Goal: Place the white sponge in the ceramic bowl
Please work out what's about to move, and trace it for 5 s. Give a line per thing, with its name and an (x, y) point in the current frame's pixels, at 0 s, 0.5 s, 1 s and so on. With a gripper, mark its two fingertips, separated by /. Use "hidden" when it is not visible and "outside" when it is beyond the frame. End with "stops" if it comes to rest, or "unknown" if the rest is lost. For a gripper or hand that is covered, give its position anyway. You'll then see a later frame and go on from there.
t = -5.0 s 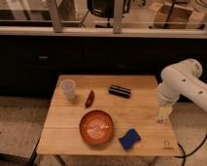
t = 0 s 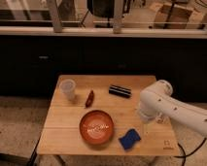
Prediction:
robot's right gripper: (145, 135)/(134, 113) (144, 138)/(133, 117) (145, 140)/(133, 119) (145, 141)/(131, 121) (145, 143)/(131, 123) (144, 143)/(130, 124) (143, 143)/(128, 124) (142, 143)/(127, 124) (140, 142)/(128, 126) (140, 141)/(128, 126) (134, 133)/(131, 129)

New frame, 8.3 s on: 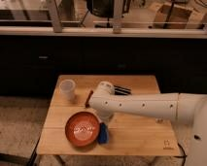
blue and white sponge: (103, 133) (101, 134) (99, 135) (97, 136) (100, 134) (104, 132) (106, 128) (107, 123) (108, 119) (101, 122) (98, 124)
red-brown ceramic bowl: (82, 129) (80, 129) (77, 130) (76, 130) stops
robot's right gripper: (104, 125)/(103, 124) (103, 125)/(102, 124) (100, 126)/(99, 125) (97, 126)/(95, 125) (96, 126)/(95, 125) (107, 123)/(106, 121) (107, 120)/(106, 119) (109, 113)/(108, 112) (112, 109)/(109, 107) (103, 112)/(101, 111) (100, 114)/(99, 113)

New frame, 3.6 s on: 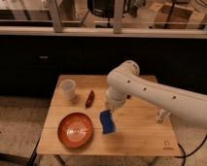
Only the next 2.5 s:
blue and white sponge: (108, 122) (108, 119) (99, 123) (97, 125) (90, 127) (85, 129)
robot's right gripper: (110, 112)/(108, 111) (112, 109)/(109, 107) (101, 112)/(100, 111) (99, 114)/(97, 113) (90, 117)/(89, 116) (84, 119)/(83, 118)

